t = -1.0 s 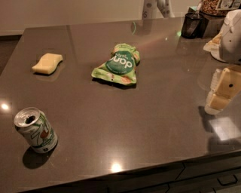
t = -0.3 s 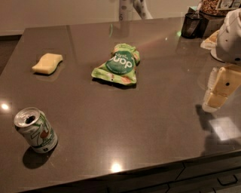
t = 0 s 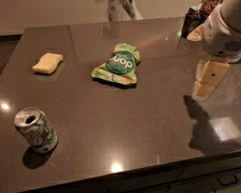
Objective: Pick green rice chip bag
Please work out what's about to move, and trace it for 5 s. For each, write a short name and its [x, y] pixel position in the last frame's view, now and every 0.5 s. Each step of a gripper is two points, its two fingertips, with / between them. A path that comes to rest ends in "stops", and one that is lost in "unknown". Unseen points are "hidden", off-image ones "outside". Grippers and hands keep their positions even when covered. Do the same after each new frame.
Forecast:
robot gripper: [187, 38]/[197, 99] [166, 30]/[184, 83] [151, 30]/[176, 77] [139, 32]/[169, 73] [130, 35]/[163, 72] [120, 39]/[153, 73] [112, 41]/[146, 74] [110, 45]/[140, 74] [111, 51]/[130, 71] [113, 60]/[123, 67] [115, 60]/[122, 65]

